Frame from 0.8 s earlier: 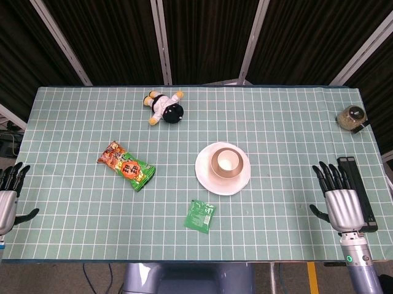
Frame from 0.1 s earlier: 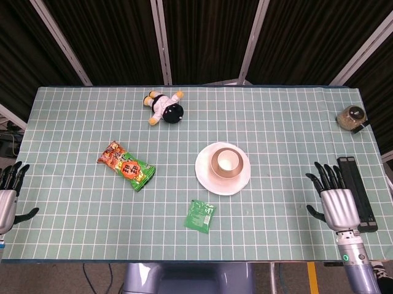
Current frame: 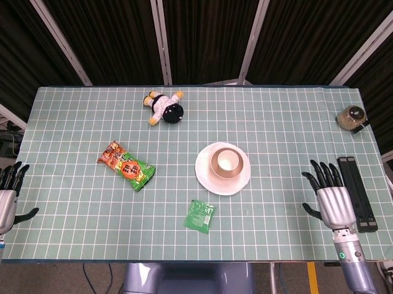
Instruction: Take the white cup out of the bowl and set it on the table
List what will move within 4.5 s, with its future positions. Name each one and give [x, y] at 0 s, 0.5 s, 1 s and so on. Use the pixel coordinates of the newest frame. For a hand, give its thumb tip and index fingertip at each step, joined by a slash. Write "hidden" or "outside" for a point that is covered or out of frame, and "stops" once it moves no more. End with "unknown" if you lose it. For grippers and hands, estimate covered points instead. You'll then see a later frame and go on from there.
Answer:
white cup: [227, 162] [227, 162] [227, 162] [227, 162] [226, 161] [230, 153] [277, 151] [289, 160] [289, 169] [290, 169]
right robot hand: [303, 205]/[303, 173] [260, 184]/[259, 163] [232, 179]/[230, 164] [227, 176]/[226, 167] [228, 173]/[227, 168] [234, 164]/[234, 160] [280, 162]/[279, 158] [291, 170]/[291, 164] [293, 180]/[294, 166] [300, 192]/[305, 153]

